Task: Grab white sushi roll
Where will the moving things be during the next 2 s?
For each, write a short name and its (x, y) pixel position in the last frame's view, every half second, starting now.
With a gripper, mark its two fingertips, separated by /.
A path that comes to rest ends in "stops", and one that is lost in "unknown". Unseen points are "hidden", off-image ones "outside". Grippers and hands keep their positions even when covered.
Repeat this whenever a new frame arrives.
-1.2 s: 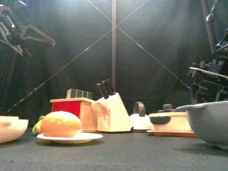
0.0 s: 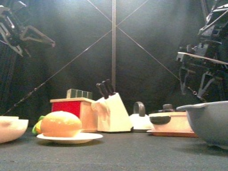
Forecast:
right gripper: (183, 94)/(198, 98) (186, 105)/(203, 108) (189, 116)/(207, 118) (191, 123)/(207, 125) (191, 125)/(203, 126)

